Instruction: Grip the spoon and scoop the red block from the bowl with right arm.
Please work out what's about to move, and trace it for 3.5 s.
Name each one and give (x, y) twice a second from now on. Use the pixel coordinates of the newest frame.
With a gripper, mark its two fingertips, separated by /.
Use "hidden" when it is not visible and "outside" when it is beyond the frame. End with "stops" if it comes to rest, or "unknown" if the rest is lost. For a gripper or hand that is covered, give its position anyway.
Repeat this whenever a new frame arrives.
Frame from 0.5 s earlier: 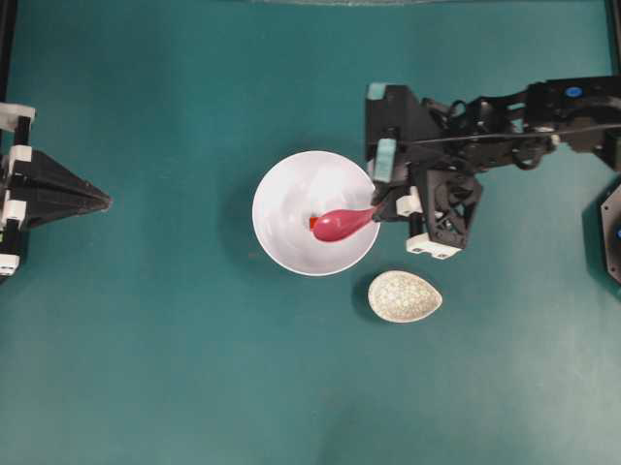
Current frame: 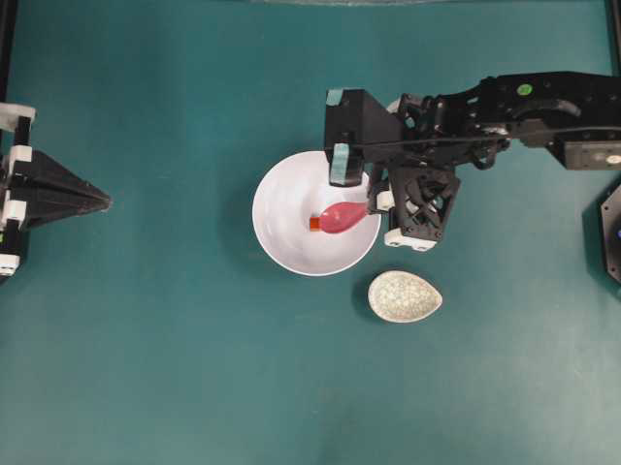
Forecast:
red spoon: (348, 215) (337, 214) (326, 212) (308, 206) (298, 209) (299, 210) (300, 204) (301, 196)
small red block: (315, 223) (304, 221) (294, 219) (277, 214) (273, 211) (273, 212) (270, 205) (266, 195)
robot's right gripper: (372, 216)/(374, 182) (372, 217)/(375, 184) (346, 214)/(349, 181) (327, 208)/(330, 175) (315, 210)/(318, 177) (313, 211)/(318, 177) (318, 211)/(323, 178) (322, 205)/(329, 172)

